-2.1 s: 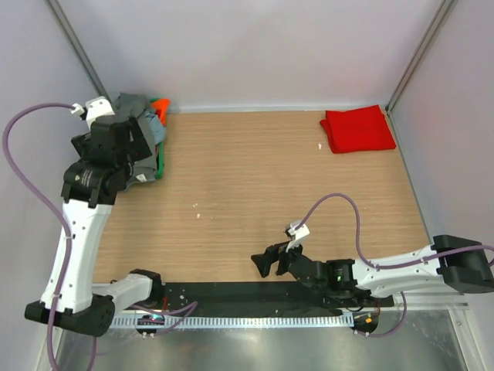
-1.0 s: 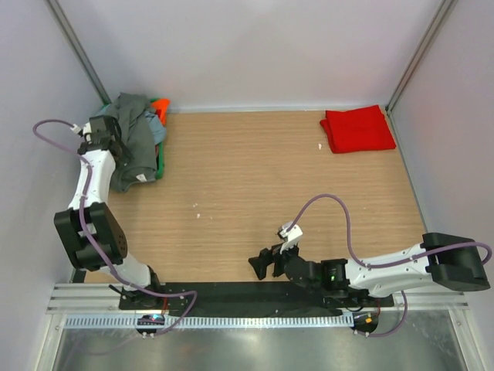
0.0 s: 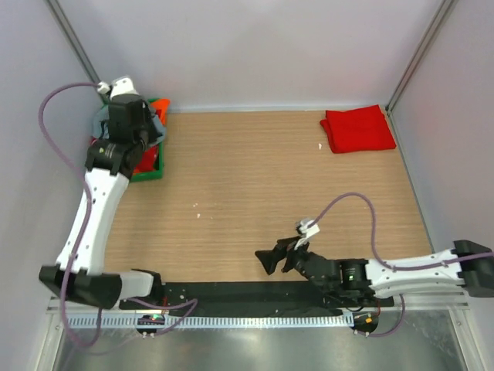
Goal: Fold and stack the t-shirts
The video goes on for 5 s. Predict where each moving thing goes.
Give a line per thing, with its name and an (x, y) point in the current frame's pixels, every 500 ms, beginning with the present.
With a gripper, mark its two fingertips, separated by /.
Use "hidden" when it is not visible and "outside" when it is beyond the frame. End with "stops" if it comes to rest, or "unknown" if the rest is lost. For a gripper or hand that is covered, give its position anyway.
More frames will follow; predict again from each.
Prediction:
dark gray t-shirt: hidden (176, 185) (184, 206) (184, 206) (184, 206) (190, 206) (217, 212) (237, 217) stops
robot's left gripper: (148, 127)/(148, 127) (178, 198)/(208, 200) (143, 207)/(175, 203) (121, 216)/(151, 206) (122, 216)/(152, 206) (122, 216)/(152, 206) (125, 215)/(155, 205) (161, 217)/(190, 211) (163, 231)/(188, 221) (152, 223)/(180, 215) (152, 221)/(179, 213)
robot's right gripper: (256, 250)/(277, 240) (301, 201)/(326, 198) (209, 247)/(235, 232) (169, 254)/(190, 242) (185, 252)/(187, 250) (206, 222)/(207, 222) (310, 205)/(340, 212) (285, 218)/(314, 222) (230, 188)/(255, 185) (214, 181)/(233, 178) (219, 188)/(234, 185)

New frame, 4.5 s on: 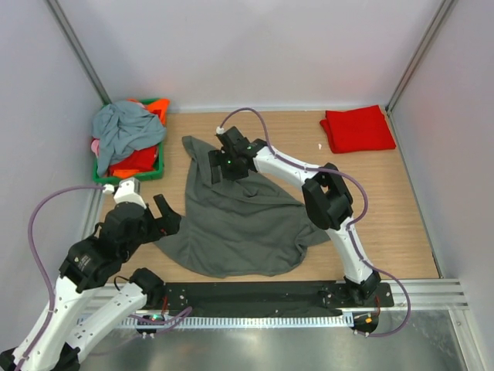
dark gray t-shirt: (237, 217) (237, 217) (237, 217) (240, 210) (247, 201) (250, 199) (250, 199) (253, 189) (256, 178) (257, 173) (257, 173)
robot's left gripper: (152, 223)/(180, 215) (152, 221)/(179, 213) (152, 221)/(179, 213) (152, 221)/(179, 213) (153, 221)/(180, 214) (162, 223)/(190, 215) (175, 248)/(199, 239) (188, 251)/(208, 242) (287, 264)/(310, 262) (278, 266)/(306, 271) (183, 217)/(212, 211)
robot's right gripper: (214, 182)/(232, 179) (219, 188)/(235, 185) (228, 186)/(240, 182) (238, 177)/(238, 177) (303, 96)/(327, 101) (288, 165)/(314, 169) (289, 207)/(314, 213) (278, 176)/(301, 178) (276, 145)/(298, 147) (309, 112)/(334, 119) (253, 232)/(278, 234)

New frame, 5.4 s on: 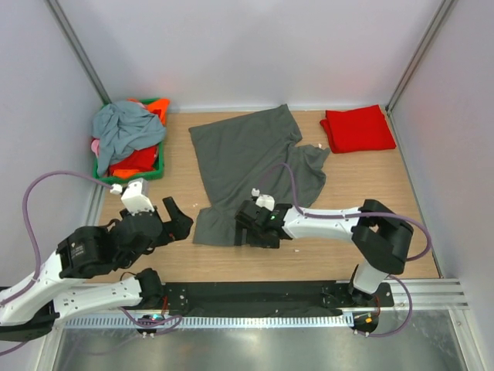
dark gray t-shirt: (257, 173) (259, 173) (272, 184) (272, 184) (272, 184) (271, 188) (264, 196) (258, 196) (256, 193) stops
robot's left gripper: (164, 226)/(192, 219) (159, 229)/(188, 222) (176, 214)/(207, 207) (182, 197)/(202, 186) (191, 178)/(203, 172) (192, 188)/(192, 187) (176, 218)/(176, 218) (163, 228)/(172, 220) (158, 204)/(180, 191) (173, 218)/(193, 208) (175, 230)/(192, 219)
robot's right gripper: (238, 243)/(263, 245) (250, 237)/(250, 237) (313, 219)/(332, 238) (318, 213)/(344, 229) (319, 201)/(346, 215) (305, 180)/(329, 192) (278, 158)/(299, 165) (262, 141)/(283, 146) (277, 124)/(299, 129) (298, 127)/(316, 131) (308, 128)/(308, 128)

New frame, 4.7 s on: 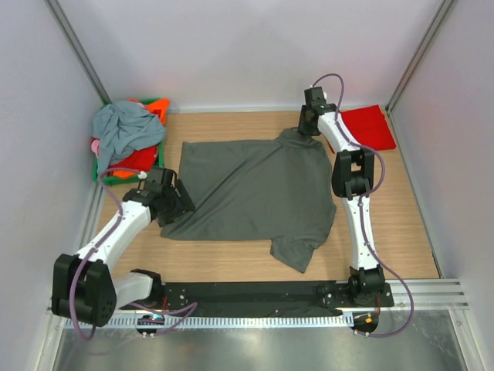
dark gray t-shirt: (256, 193) (262, 189) stops
robot's left gripper: (174, 220)/(193, 209) (175, 230)/(192, 219) (176, 223)/(193, 212) (166, 207)/(188, 199) (164, 209)/(187, 201) (164, 209)/(186, 201) (163, 214)/(185, 205) (174, 239)/(193, 228) (173, 249)/(188, 238) (171, 242)/(183, 232) (178, 234)/(179, 234)
robot's right gripper: (302, 133)/(310, 134) (306, 117)/(316, 118) (304, 115)/(328, 119) (285, 224)/(311, 229) (302, 264)/(324, 273) (297, 262)/(307, 267) (312, 254)/(312, 254) (321, 240)/(321, 240) (323, 241)/(323, 241) stops

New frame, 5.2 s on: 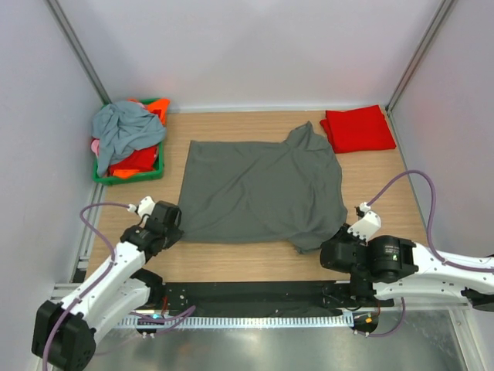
dark gray t-shirt: (265, 190) (264, 192) (263, 187) (263, 183) stops
robot's left gripper: (176, 234)/(176, 234) (180, 232)/(181, 232) (182, 214)/(182, 214) (177, 205)/(177, 205) (179, 197)/(179, 197) (182, 194)/(182, 194) (175, 184)/(192, 178) (165, 214)/(186, 202) (175, 215)/(190, 206) (178, 217)/(189, 210) (183, 213)/(185, 211)
robot's right gripper: (324, 246)/(324, 246) (322, 248)/(322, 248) (324, 217)/(324, 217) (325, 200)/(325, 200) (324, 182)/(324, 182) (325, 178)/(325, 178) (310, 161)/(334, 165) (328, 180)/(354, 190) (323, 201)/(345, 215) (333, 213)/(349, 228) (343, 217)/(347, 221)

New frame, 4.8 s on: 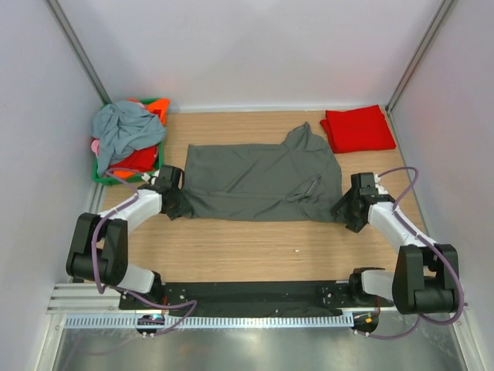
dark gray t-shirt: (263, 179) (263, 182) (264, 189) stops
robot's left gripper: (181, 215)/(187, 210) (184, 212)/(184, 212) (175, 226)/(177, 225) (163, 207)/(183, 195) (159, 211)/(180, 203) (157, 209)/(178, 201) (156, 208)/(178, 201) (155, 208)/(177, 200) (153, 208)/(175, 200) stops
robot's right gripper: (335, 214)/(347, 226) (345, 216)/(345, 216) (349, 219)/(349, 219) (347, 202)/(361, 217) (326, 185)/(337, 194) (305, 195)/(315, 201) (308, 199)/(312, 202) (292, 183)/(300, 187) (290, 133)/(305, 138) (296, 122)/(311, 127) (297, 133)/(297, 133)

